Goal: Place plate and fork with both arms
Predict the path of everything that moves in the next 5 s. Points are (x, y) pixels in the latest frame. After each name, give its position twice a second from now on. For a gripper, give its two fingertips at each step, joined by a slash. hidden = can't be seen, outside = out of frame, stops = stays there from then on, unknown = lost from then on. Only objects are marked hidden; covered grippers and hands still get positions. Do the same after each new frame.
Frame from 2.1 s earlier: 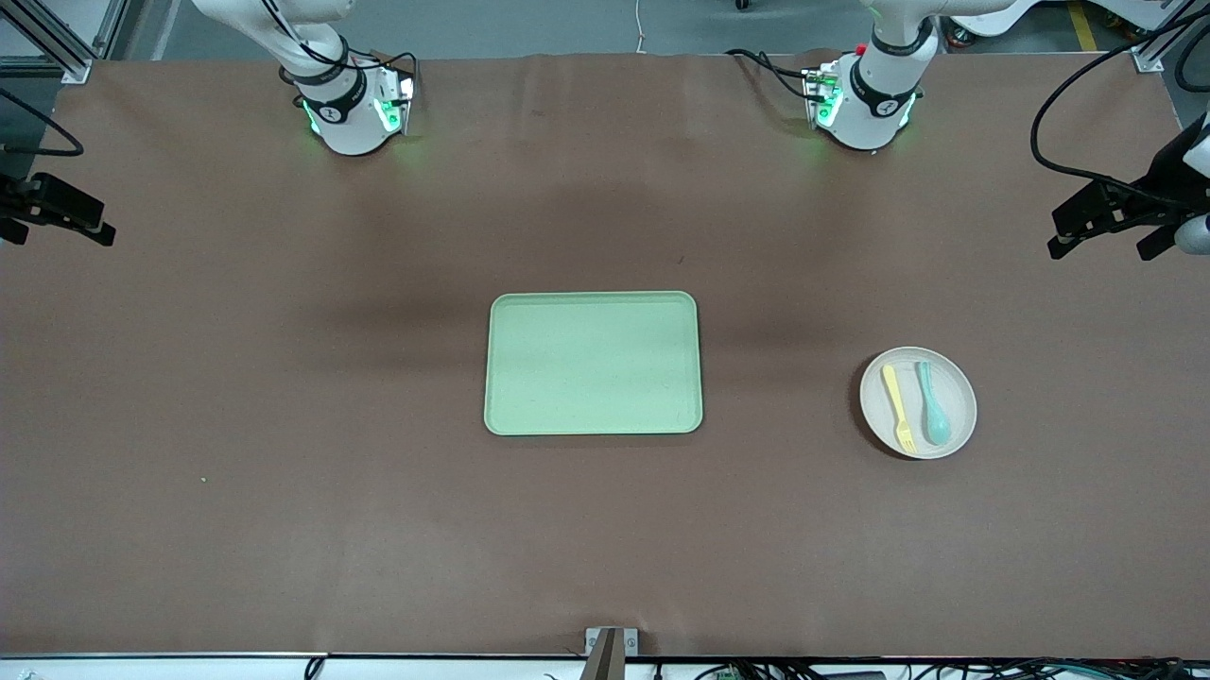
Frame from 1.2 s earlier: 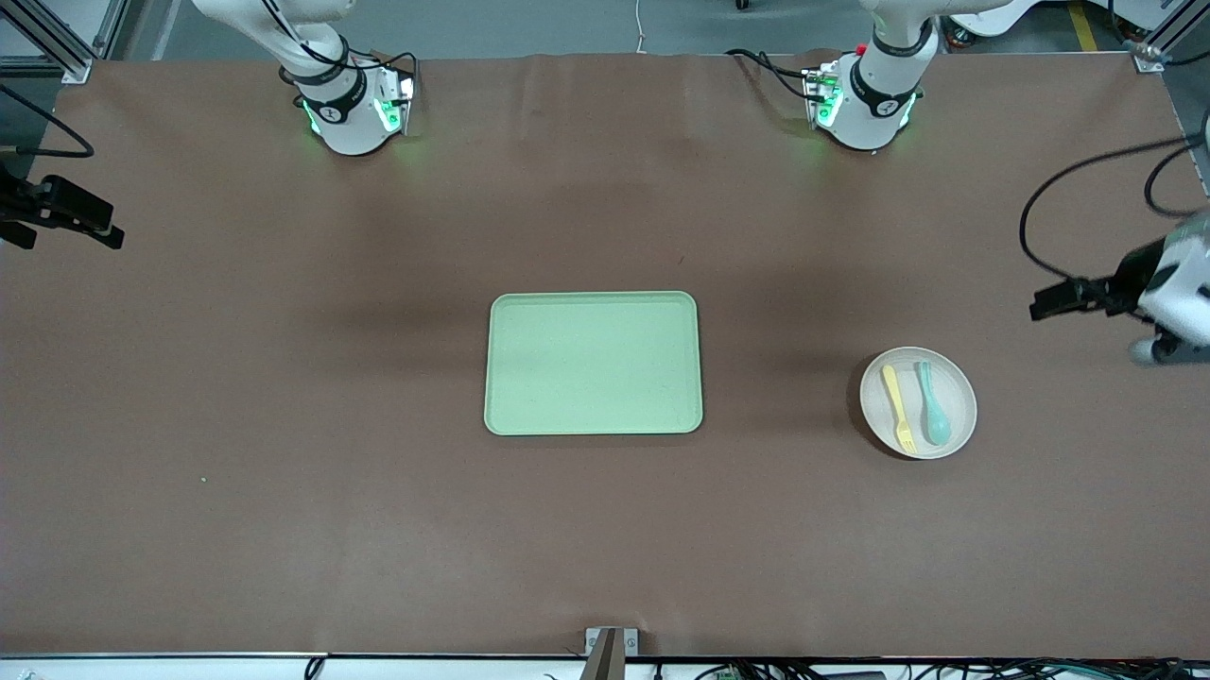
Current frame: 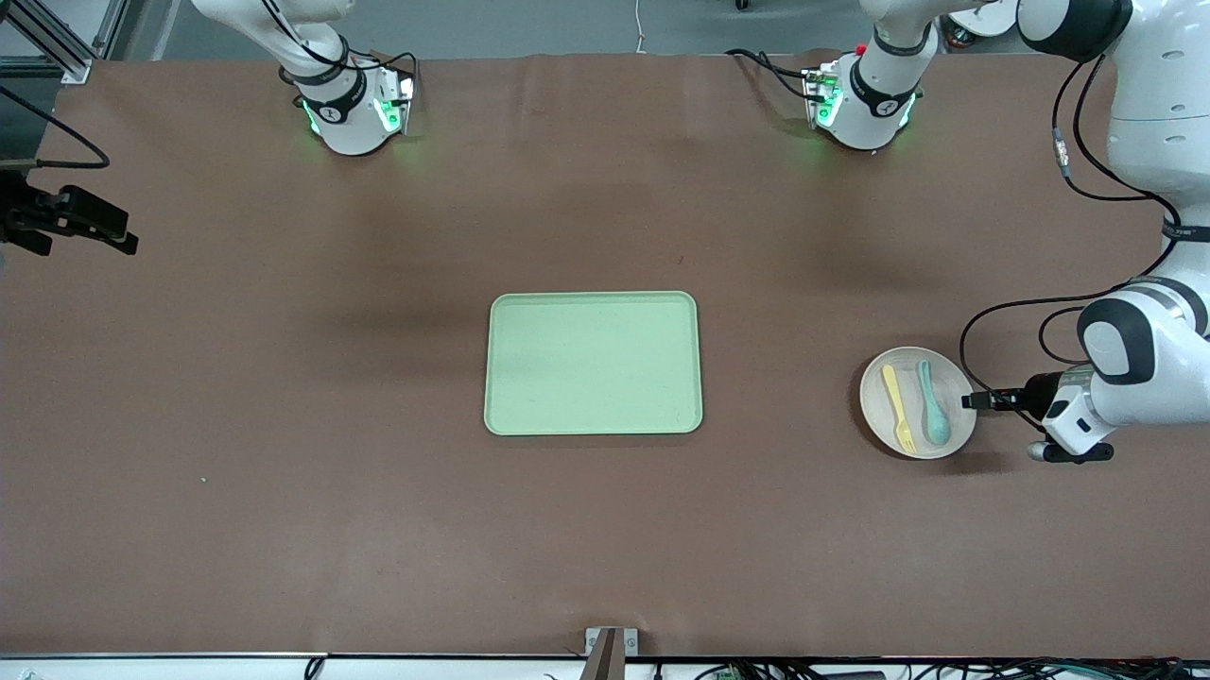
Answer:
round beige plate: (919, 402) (919, 402) (914, 403) (902, 407) (873, 408) (779, 399) (681, 383) (644, 369) stops
yellow fork: (898, 410) (898, 410) (895, 410) (883, 413) (855, 414) (762, 406) (668, 388) (633, 376) stops
teal spoon: (932, 404) (932, 404) (929, 405) (917, 410) (888, 412) (795, 401) (700, 385) (663, 371) (658, 365) stops
robot's left gripper: (966, 403)/(990, 403) (967, 400)/(978, 400) (966, 403)/(969, 403) (964, 407)/(965, 407) (938, 415)/(939, 415) (837, 403)/(838, 403) (732, 382)/(734, 382) (692, 368)/(693, 368) (692, 362)/(694, 362) (691, 373)/(716, 376) (783, 423)/(832, 422)
robot's right gripper: (52, 247)/(131, 246) (52, 248)/(132, 247) (57, 249)/(136, 248) (58, 249)/(137, 248) (58, 249)/(137, 248) (138, 274)/(214, 270) (306, 312)/(371, 304) (406, 340)/(466, 336) (479, 353)/(535, 352) (540, 351)/(592, 351) (585, 355)/(624, 352)

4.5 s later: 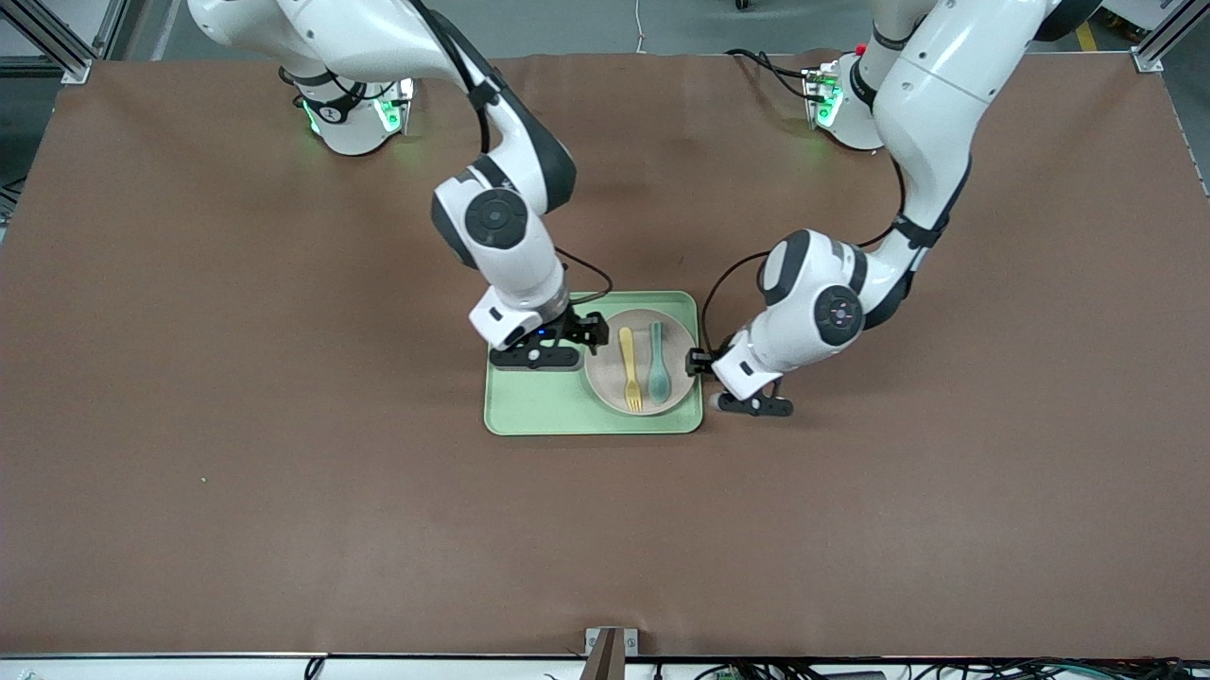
yellow fork: (630, 368) (630, 368) (630, 368) (630, 368) (630, 368) (630, 368) (628, 368) (607, 370) (551, 376) (532, 378) (534, 376)
robot's left gripper: (691, 374)/(717, 377) (785, 423)/(833, 422) (898, 398)/(952, 393) (1009, 320)/(1078, 310) (1044, 258)/(1122, 253) (1071, 264)/(1155, 261) (1068, 267)/(1152, 265) stops
robot's right gripper: (541, 351)/(593, 350) (586, 355)/(625, 352) (602, 357)/(637, 352) (607, 354)/(638, 349) (611, 354)/(633, 351) (617, 353)/(633, 351) (620, 351)/(632, 351) (609, 345)/(621, 345) (541, 355)/(553, 356) (526, 352)/(538, 353) (529, 351)/(544, 353)

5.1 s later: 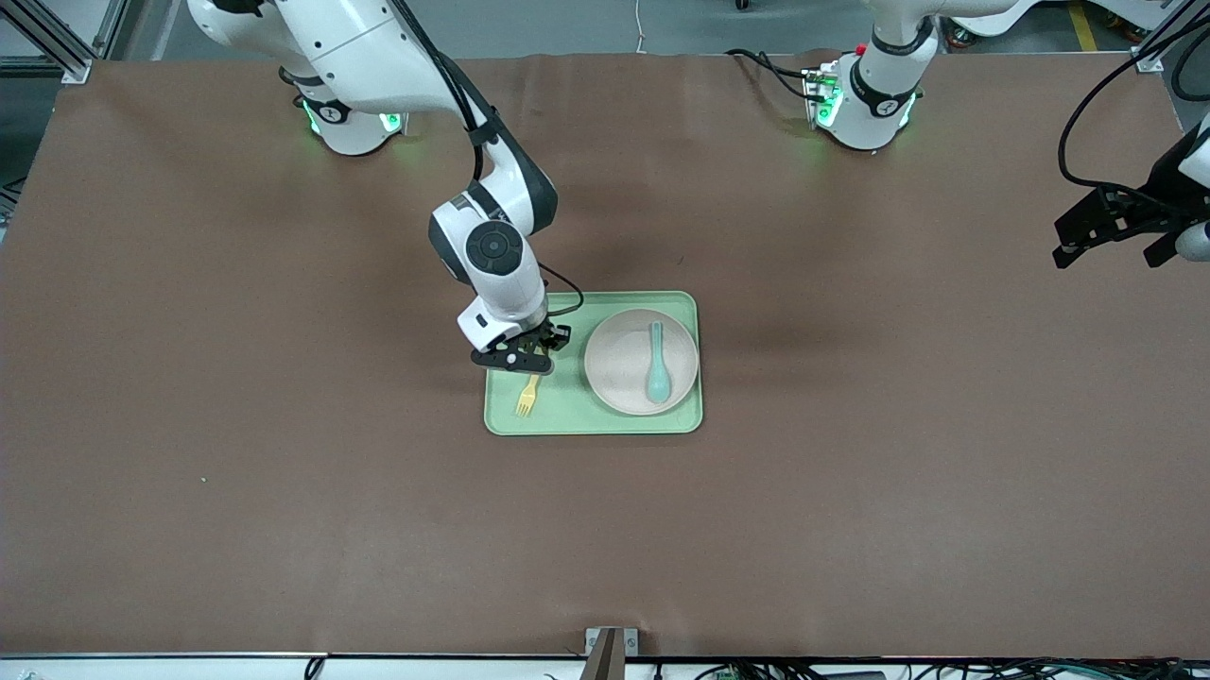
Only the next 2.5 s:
robot's right gripper: (527, 350)/(545, 352) (497, 347)/(535, 352) (338, 311)/(383, 316) (164, 289)/(213, 288) (67, 275)/(137, 274) (45, 293)/(124, 291)

